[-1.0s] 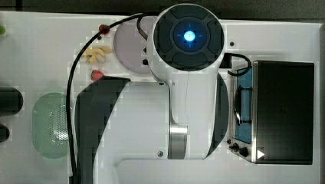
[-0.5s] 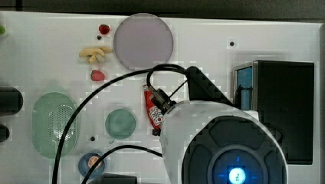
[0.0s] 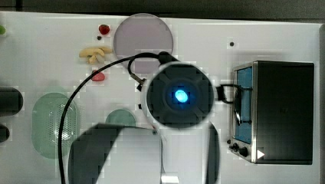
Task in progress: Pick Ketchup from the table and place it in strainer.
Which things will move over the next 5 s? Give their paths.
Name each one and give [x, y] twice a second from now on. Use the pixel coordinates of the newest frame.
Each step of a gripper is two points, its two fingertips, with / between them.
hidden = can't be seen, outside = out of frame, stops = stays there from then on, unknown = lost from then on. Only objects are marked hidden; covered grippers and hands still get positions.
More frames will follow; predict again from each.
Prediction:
red ketchup bottle: hidden hidden hidden [154, 108] [154, 105] [154, 104] [150, 105] [131, 98] [67, 113] [42, 131] [56, 129]
gripper: [180, 114]/[152, 94] [169, 116]/[142, 112] [172, 106]/[146, 108] [168, 110]/[146, 112] [167, 114]/[146, 116] [165, 112]/[150, 114] [162, 114]/[145, 117] [141, 108]/[119, 110] [74, 123]/[51, 125] [45, 141]/[25, 142] [59, 135]/[34, 133]

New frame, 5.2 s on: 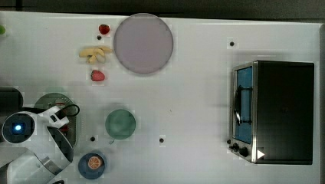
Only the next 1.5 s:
gripper: [62, 135]/[38, 133] [62, 120]/[35, 116] [101, 103]/[74, 91] [177, 116]/[153, 91]

